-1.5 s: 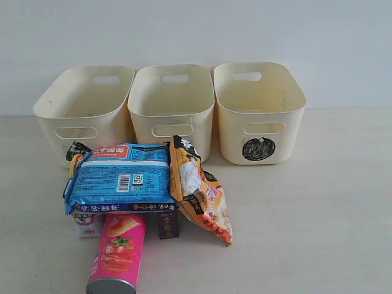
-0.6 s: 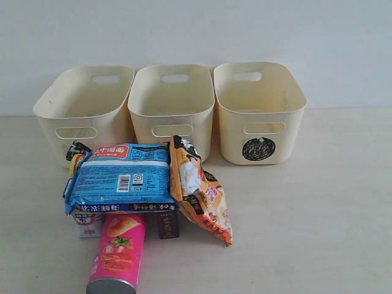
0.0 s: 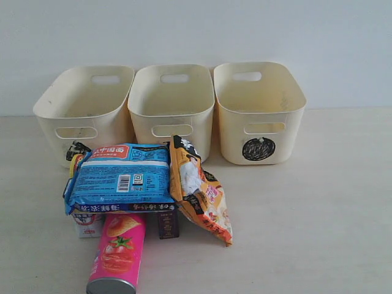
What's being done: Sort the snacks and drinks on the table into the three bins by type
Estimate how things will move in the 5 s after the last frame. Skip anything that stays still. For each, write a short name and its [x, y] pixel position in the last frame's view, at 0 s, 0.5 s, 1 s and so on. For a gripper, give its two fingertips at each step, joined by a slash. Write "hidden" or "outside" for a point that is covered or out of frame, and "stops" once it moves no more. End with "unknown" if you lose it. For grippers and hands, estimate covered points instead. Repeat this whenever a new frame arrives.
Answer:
orange snack bag: [198, 191] [198, 191] [198, 191] [198, 191] [198, 191] [198, 191] [198, 191] [199, 190] [208, 182] [221, 157] [223, 116]
robot's right gripper: outside [376, 121]/[376, 121] [303, 161]/[304, 161] [236, 199]/[236, 199] [216, 218]/[216, 218] [180, 238]/[225, 191] [184, 222]/[225, 178] [187, 206]/[223, 172] [207, 194]/[221, 183] [211, 174]/[226, 164] [212, 136]/[229, 124]

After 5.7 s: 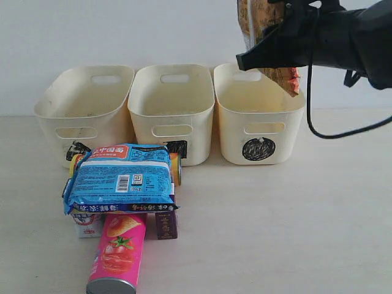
orange snack bag: [268, 39] [261, 62] [253, 84] [245, 107] [243, 108] stops
robot's right gripper: [260, 41]/[277, 34] [245, 49]/[258, 45] [238, 62]/[251, 58] [231, 64]/[270, 55] [227, 37]/[245, 33] [258, 51]/[258, 51] [275, 82]/[275, 82] [254, 112]/[254, 112] [214, 132]/[214, 132] [145, 183]/[145, 183] [120, 241]/[134, 171]

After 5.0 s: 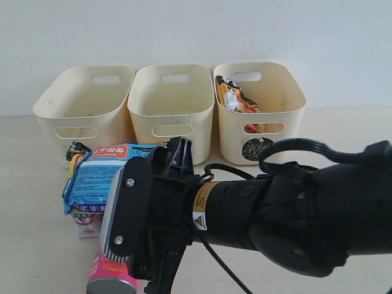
blue noodle packet: [119, 178] [119, 178] [119, 178] [120, 178] [121, 179] [118, 150] [147, 89] [236, 46] [265, 33] [261, 62] [258, 98]
robot's right gripper: [120, 241]/[134, 171] [103, 223]/[111, 161] [102, 208]/[110, 151] [106, 204]/[114, 148] [110, 187]/[114, 164] [101, 157]/[103, 134] [125, 88]/[139, 65] [225, 24]/[247, 17] [251, 20]/[269, 15] [244, 41]/[260, 37] [235, 61]/[263, 50]

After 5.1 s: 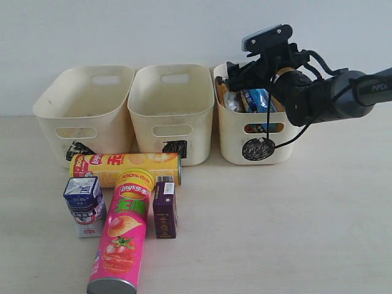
robot's right gripper: [230, 64]/[269, 49] [254, 42]/[262, 38] [269, 62]/[269, 62] [268, 83]/[268, 83] [346, 105]/[346, 105] outside outside outside outside outside outside

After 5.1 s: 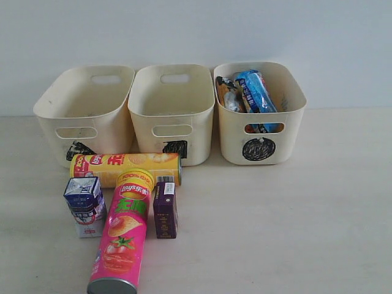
robot's left gripper: outside outside outside outside outside outside outside outside outside [67, 160]/[69, 160] [48, 177]/[95, 181]

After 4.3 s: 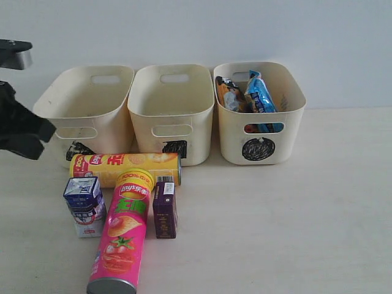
blue and white milk carton: [86, 206] [86, 206] [86, 206] [82, 207] [77, 208] [65, 169] [85, 83] [139, 75] [156, 93] [161, 108] [166, 123]
pink chips can: [121, 233] [121, 233] [121, 233] [126, 232] [131, 232] stops
robot's left gripper: [35, 154]/[37, 155] [57, 166]/[86, 170] [57, 186]/[103, 188] [66, 200]/[109, 203] [75, 206]/[101, 208] [62, 167]/[88, 173] [90, 63]/[114, 69] [143, 62]/[162, 67] [158, 82]/[176, 86] [161, 92]/[179, 96] [158, 82]/[188, 88]

